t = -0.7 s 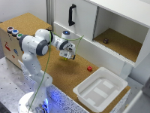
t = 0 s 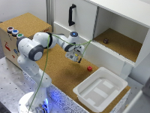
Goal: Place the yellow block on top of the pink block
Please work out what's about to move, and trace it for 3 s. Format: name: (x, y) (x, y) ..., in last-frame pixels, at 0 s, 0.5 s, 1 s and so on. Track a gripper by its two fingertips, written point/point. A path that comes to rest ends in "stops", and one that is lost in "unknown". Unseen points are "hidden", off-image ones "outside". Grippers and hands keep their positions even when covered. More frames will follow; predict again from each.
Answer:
yellow block: (76, 55) (82, 60) (87, 62) (90, 63) (90, 65) stops
gripper: (78, 55)/(75, 54) (85, 59)/(82, 58) (90, 61)/(88, 59) (92, 62)/(89, 61) (92, 63)/(89, 62) (92, 64)/(89, 62) (93, 62)/(88, 59)

